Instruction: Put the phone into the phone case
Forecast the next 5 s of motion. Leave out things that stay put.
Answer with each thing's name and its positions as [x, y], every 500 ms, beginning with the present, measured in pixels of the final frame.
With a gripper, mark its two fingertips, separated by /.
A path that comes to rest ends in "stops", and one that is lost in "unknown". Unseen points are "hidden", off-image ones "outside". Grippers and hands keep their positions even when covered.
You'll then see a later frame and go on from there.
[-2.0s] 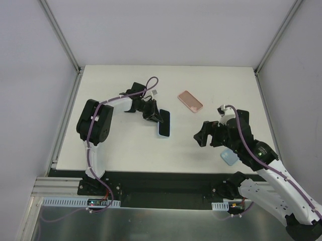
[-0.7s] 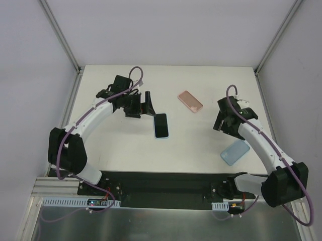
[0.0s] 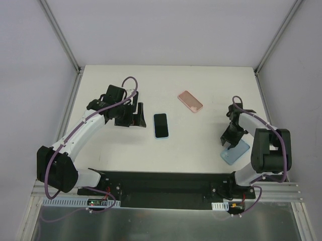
light blue phone case (second): [235, 152] [226, 142] [203, 134] [186, 145] stops
robot's left gripper: [130, 125]/[146, 125] [128, 124]/[144, 125] [124, 123]/[140, 122] [124, 123]/[141, 122] [125, 124]/[141, 123] [127, 124]/[142, 123] [126, 124]/[142, 123] [124, 123]/[140, 122] stops
robot's right gripper: [225, 145]/[229, 148] [220, 140]/[220, 140] [199, 136]/[199, 136] [192, 152]/[191, 152] [192, 151]/[191, 137] [214, 114]/[231, 108] [235, 124]/[251, 127] [234, 121]/[250, 124] [235, 121]/[250, 126] stops

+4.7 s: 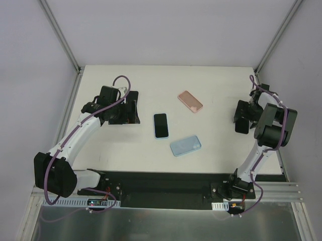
black phone (second): [242, 122] [239, 121] [234, 122] [225, 127] [216, 127] [207, 127] [203, 129] [200, 130] [198, 132] [197, 131] [191, 123]
robot's left gripper: [123, 122]/[139, 122] [123, 122]/[140, 121] [125, 121]/[141, 121] [138, 127]/[153, 127] [165, 119]/[179, 118] [181, 114]/[193, 113] [188, 117]/[199, 115] [191, 121]/[198, 119] [195, 121]/[196, 121] [194, 122]/[195, 122] [192, 115]/[193, 114]
robot's right gripper: [235, 122]/[250, 127] [237, 123]/[250, 127] [228, 124]/[240, 126] [219, 130]/[230, 133] [211, 127]/[220, 131] [204, 128]/[212, 132] [199, 130]/[208, 134] [196, 131]/[204, 134] [195, 133]/[203, 136] [195, 128]/[208, 128] [196, 127]/[206, 123]

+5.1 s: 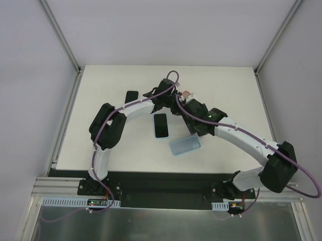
black phone (second): [190, 122] hidden hidden hidden hidden [190, 125] [190, 126] [186, 127] [185, 127] [191, 127] [209, 129]
robot's left gripper: [191, 114]/[192, 113] [189, 115]/[190, 114] [188, 114]/[189, 114] [187, 116]/[188, 115] [188, 118]/[189, 118] [185, 116]/[186, 115] [185, 117]/[186, 116] [184, 118]/[185, 117] [183, 117]/[184, 117] [172, 112]/[181, 104] [162, 118]/[171, 120]
robot's right gripper: [195, 127]/[206, 122] [198, 127]/[202, 124] [200, 125]/[200, 125] [198, 127]/[201, 125] [197, 130]/[201, 127] [199, 129]/[207, 125] [194, 131]/[202, 125] [191, 133]/[198, 126] [195, 128]/[196, 127] [196, 131]/[197, 131] [212, 135]/[212, 135]

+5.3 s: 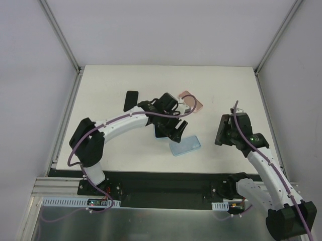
black phone (second): [222, 130] [224, 131] [227, 132] [226, 132] [224, 133] [212, 133] [201, 134] [194, 135] [189, 137] [187, 138] [185, 138]
robot's left gripper: [171, 133]/[180, 141] [176, 135]/[183, 144] [177, 135]/[183, 143] [180, 139]/[180, 139] [178, 140]/[179, 140] [172, 131]/[183, 129] [170, 131]/[170, 131] [173, 139]/[173, 139] [176, 146]/[176, 146] stops
robot's right gripper: [219, 138]/[219, 138] [222, 137]/[223, 137] [222, 139]/[222, 139] [221, 139]/[222, 140] [219, 140]/[220, 140] [209, 139]/[209, 139] [196, 142]/[197, 142] [191, 143]/[191, 143] [186, 145]/[186, 145] [183, 146]/[184, 146] [182, 146]/[183, 146]

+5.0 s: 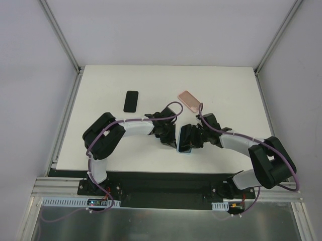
robot's left gripper: [176, 147]/[177, 147] [177, 147]/[177, 147] [177, 147]/[177, 147] [177, 147]/[178, 147] [178, 147]/[179, 147] [177, 144]/[180, 143] [177, 137]/[183, 136] [176, 140]/[182, 139] [177, 139]/[181, 138] [177, 139]/[180, 139] [180, 139]/[182, 139]
robot's right gripper: [182, 146]/[183, 146] [181, 145]/[182, 146] [181, 145]/[181, 145] [180, 145]/[182, 146] [185, 144]/[190, 146] [193, 144]/[198, 145] [195, 142]/[197, 143] [193, 143]/[193, 143] [190, 142]/[190, 142] [191, 140]/[196, 142] [187, 136]/[193, 138]

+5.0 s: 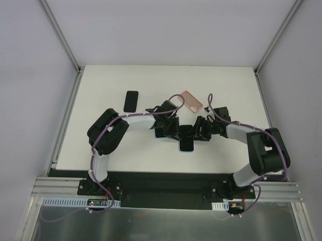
light blue phone case (second): [186, 139] [186, 139] [187, 139] [187, 139] [188, 140] [188, 140] stops
robot's left gripper: [180, 139]/[182, 139] [180, 139]/[182, 139] [180, 139]/[182, 139] [181, 140]/[182, 139] [182, 140]/[183, 140] [183, 142]/[185, 142] [184, 143]/[185, 143] [185, 143]/[187, 142] [185, 143]/[187, 143] [183, 143]/[187, 143] [174, 123]/[182, 122]
robot's right gripper: [187, 136]/[192, 138] [187, 134]/[192, 138] [188, 135]/[190, 138] [189, 137]/[190, 138] [188, 138]/[191, 140] [189, 139]/[190, 140] [189, 138]/[193, 141] [192, 140]/[194, 142] [194, 143]/[197, 145] [194, 143]/[195, 143] [194, 138]/[194, 138]

